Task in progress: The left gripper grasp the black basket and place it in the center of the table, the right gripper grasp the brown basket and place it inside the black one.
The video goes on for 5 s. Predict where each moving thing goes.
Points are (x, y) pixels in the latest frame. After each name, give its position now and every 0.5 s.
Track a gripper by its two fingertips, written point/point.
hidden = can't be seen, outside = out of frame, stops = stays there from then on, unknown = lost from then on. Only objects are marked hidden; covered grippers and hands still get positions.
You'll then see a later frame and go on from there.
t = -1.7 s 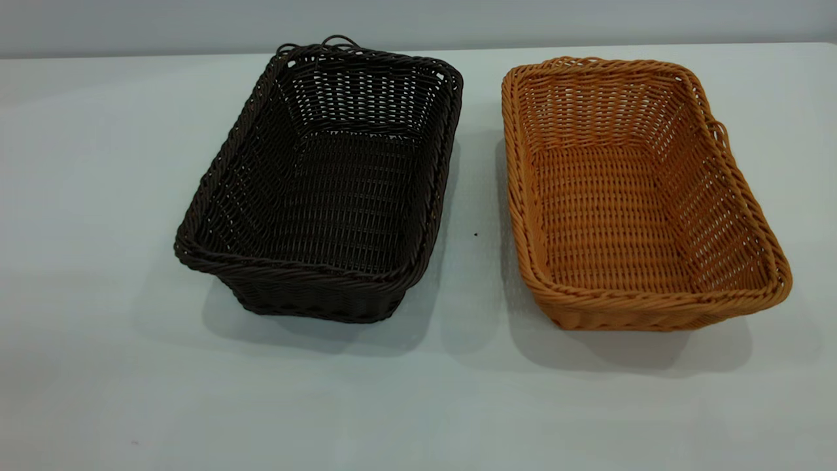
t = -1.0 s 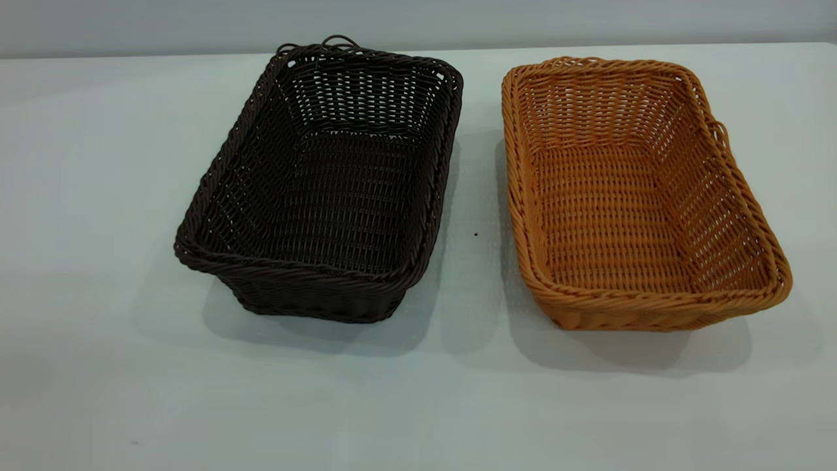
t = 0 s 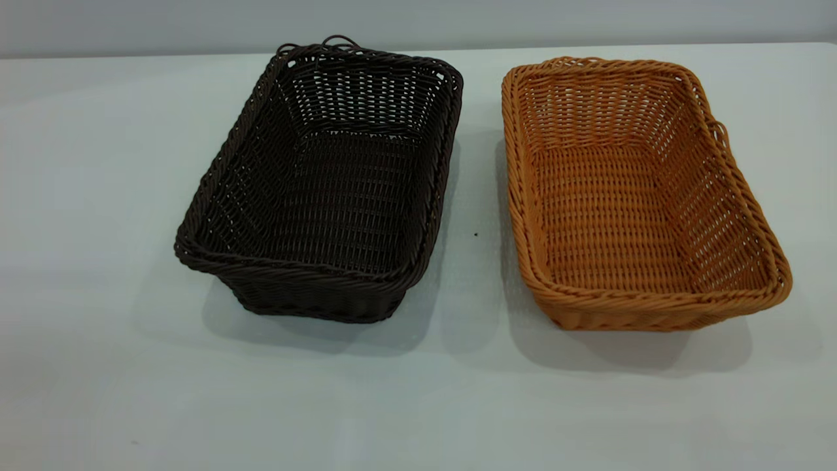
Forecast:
black wicker basket: (323, 183) (323, 183) (323, 183) (323, 183) (323, 183) (313, 174) (312, 96) (311, 75) (288, 108) (330, 154) (400, 210)
brown wicker basket: (636, 195) (636, 195) (636, 195) (636, 195) (636, 195) (636, 195) (636, 195) (616, 184) (656, 99) (696, 25) (695, 19)
left gripper: outside outside (71, 51)/(140, 52) (144, 89)/(206, 92) (217, 139)/(270, 145) (250, 137)/(277, 141) (256, 43)/(272, 48) (258, 15)/(273, 20) (266, 36)/(280, 41) (331, 90)/(347, 98) (398, 135)/(406, 148)
right gripper: outside outside outside outside outside (762, 203)/(836, 296) (653, 238)/(717, 332) (655, 259)/(683, 303) (742, 154)/(760, 173) (809, 66)/(824, 80) (812, 56)/(828, 70)

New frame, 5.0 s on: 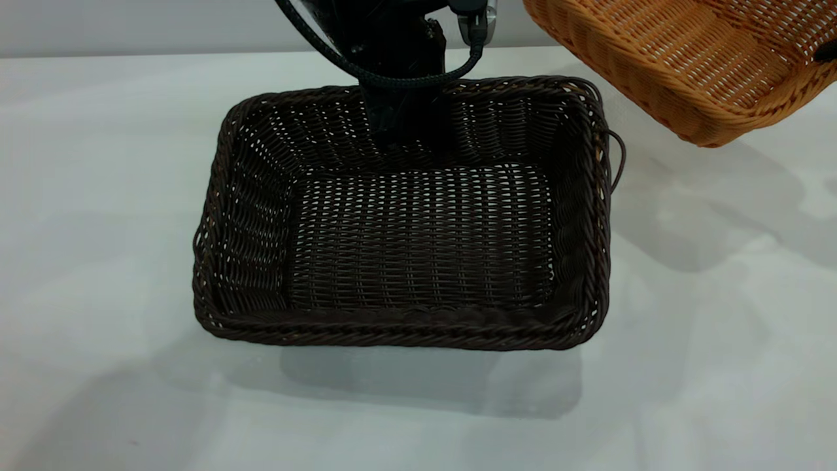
black wicker basket: (405, 215) (418, 239) stops
brown wicker basket: (694, 18) (679, 24) (580, 71) (496, 119) (451, 169) (429, 197) (428, 203) stops
left gripper: (403, 139)/(411, 152) (421, 140)/(455, 147) outside outside outside outside outside outside outside outside outside
right gripper: (812, 55)/(828, 69) (807, 53)/(823, 67) (755, 65)/(778, 80) (701, 91)/(729, 103) (639, 148)/(669, 155) outside outside outside outside outside outside

